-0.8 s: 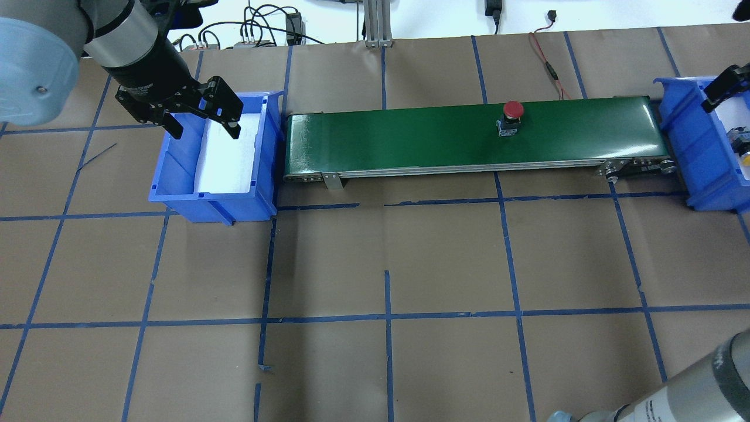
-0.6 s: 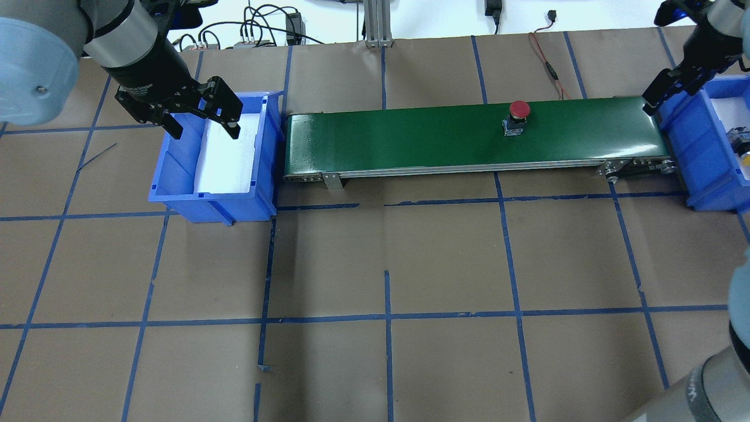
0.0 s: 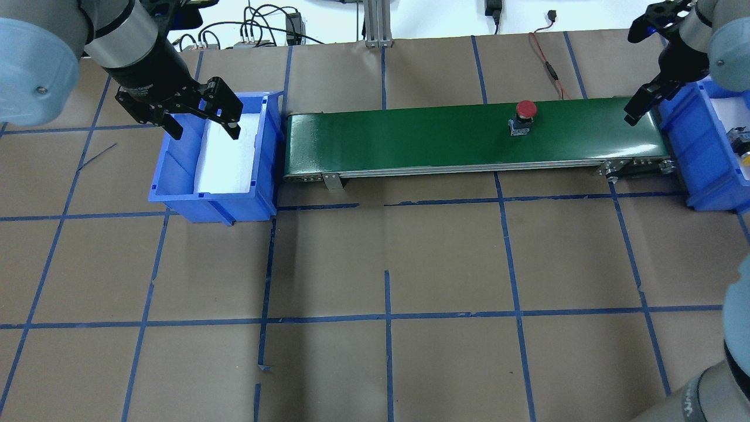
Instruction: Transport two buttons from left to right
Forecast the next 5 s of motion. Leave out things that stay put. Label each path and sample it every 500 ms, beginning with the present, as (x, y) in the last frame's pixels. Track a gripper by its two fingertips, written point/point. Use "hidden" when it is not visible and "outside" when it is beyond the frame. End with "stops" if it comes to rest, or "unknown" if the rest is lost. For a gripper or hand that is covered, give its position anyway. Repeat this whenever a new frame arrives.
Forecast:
red-capped push button: (523, 117) (530, 117) (538, 116) (545, 116) (552, 116) (558, 115) (563, 115) (571, 115) (577, 114) (581, 113) (600, 102)
robot's right gripper: (632, 120)/(667, 97) (629, 122)/(659, 94) (605, 128)/(629, 96) (606, 127)/(622, 91) (613, 127)/(612, 90) (623, 125)/(617, 91) (623, 127)/(614, 93) (608, 128)/(597, 94) (600, 128)/(589, 95) (598, 128)/(587, 94) (598, 127)/(590, 103)

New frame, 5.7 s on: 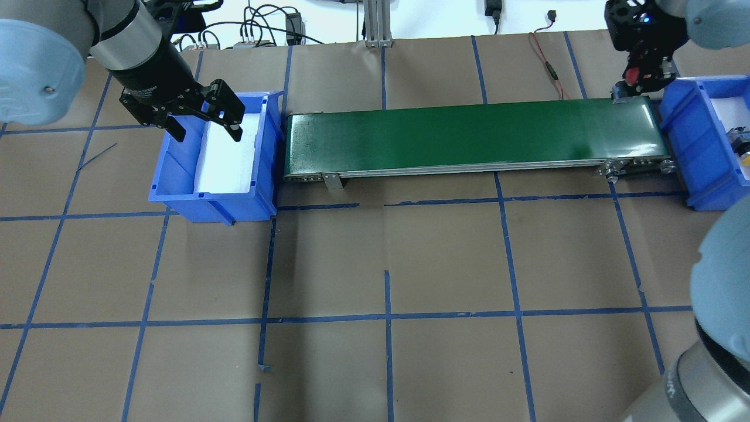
red-capped push button: (627, 86) (674, 104) (722, 122) (746, 135) (746, 141) stops
robot's right gripper: (632, 96)/(627, 80) outside/(748, 76) outside outside/(744, 129) outside/(744, 138) (746, 158)/(738, 142) outside/(749, 122) outside outside outside (646, 117)/(665, 74)

